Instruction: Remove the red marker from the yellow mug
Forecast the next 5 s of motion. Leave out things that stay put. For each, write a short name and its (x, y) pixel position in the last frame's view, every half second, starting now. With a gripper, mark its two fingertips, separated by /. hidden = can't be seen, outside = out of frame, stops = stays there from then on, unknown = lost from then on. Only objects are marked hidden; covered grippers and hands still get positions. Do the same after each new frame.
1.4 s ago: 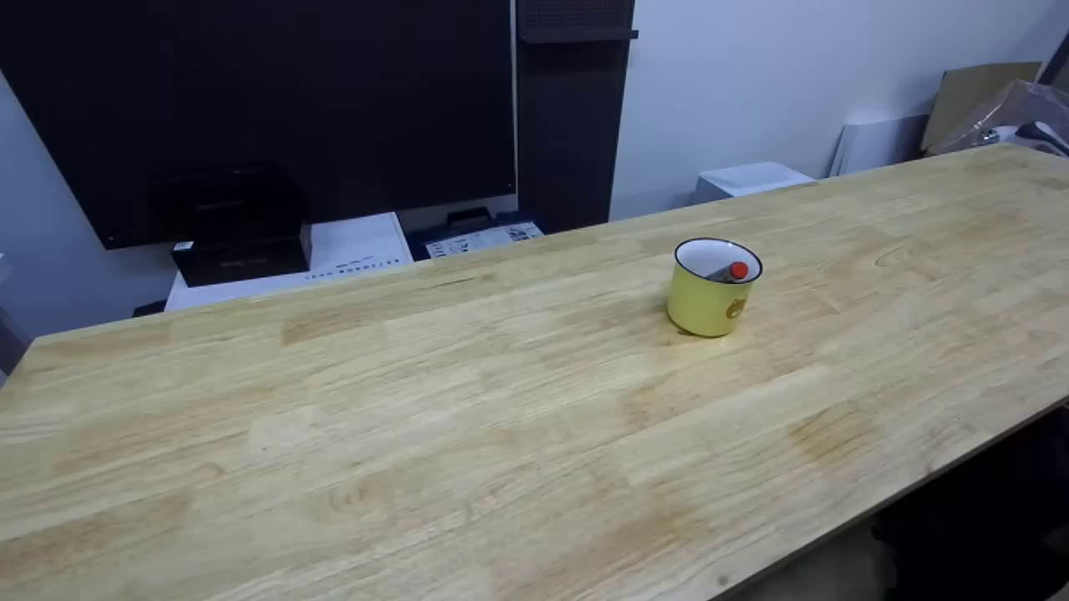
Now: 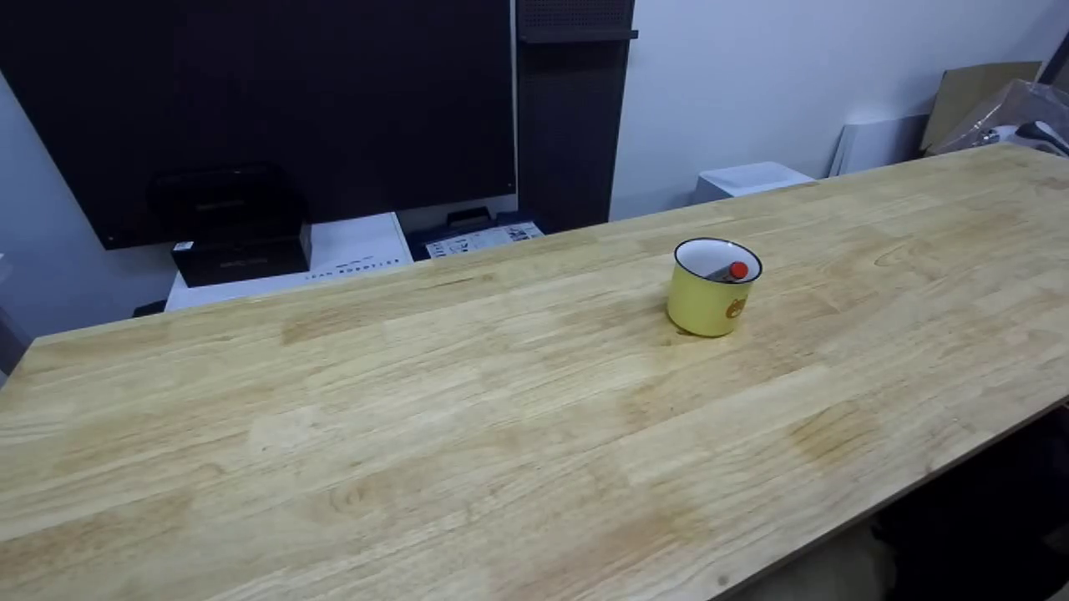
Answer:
gripper: outside (967, 99)/(902, 127) (928, 170)/(874, 205) (881, 194)/(823, 229) (833, 176)/(761, 201) (821, 190)/(749, 214) (801, 237)/(733, 266) (787, 256)/(722, 287) (773, 254)/(710, 283) (750, 264)/(714, 280) (737, 264)/(723, 270)

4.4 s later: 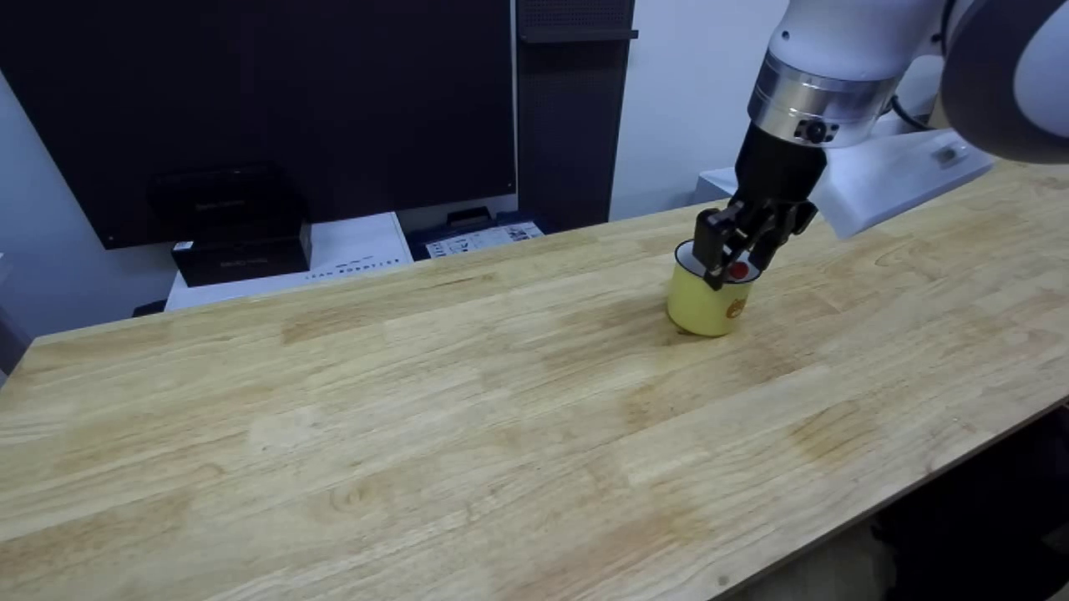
red marker: (712, 287) (716, 286) (724, 263) (706, 177) (683, 154) (682, 176) (710, 244) (720, 306) (725, 341) (719, 328) (722, 349)
gripper: (753, 264)/(711, 282) (737, 265)/(723, 271) (744, 243)/(730, 249) (731, 164)/(716, 169) (708, 100)/(694, 108) (702, 143)/(690, 152) (734, 218)/(723, 228) (741, 286)/(730, 297) (746, 321)/(735, 333) (741, 317)/(730, 327) (751, 355)/(740, 365)

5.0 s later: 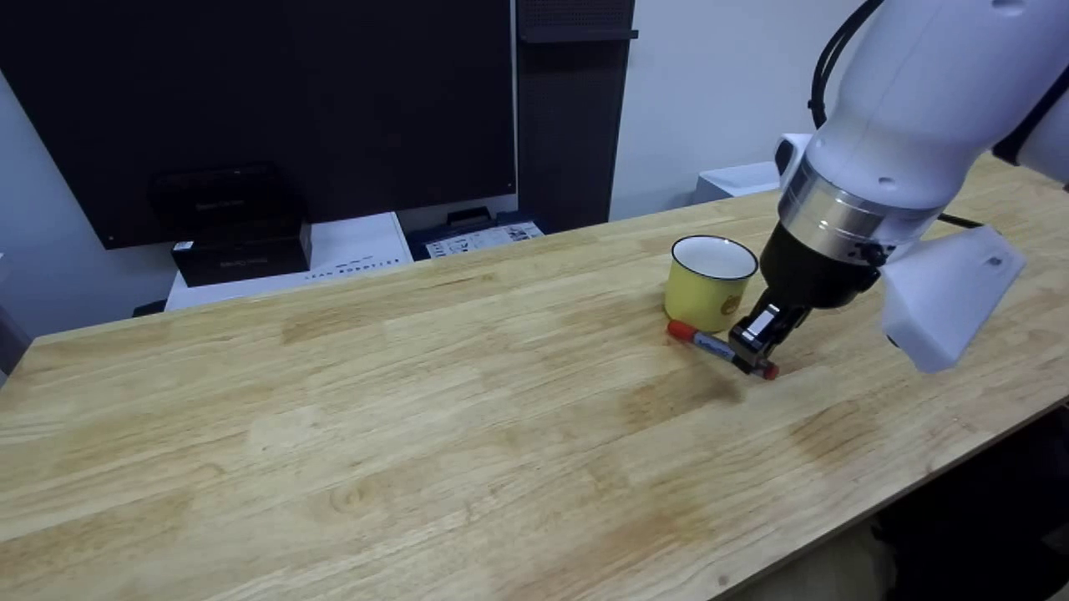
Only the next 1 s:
red marker: (722, 349) (715, 368) (710, 378)
gripper: (751, 355)/(740, 365) (750, 365)/(728, 385) (754, 314)/(706, 350)

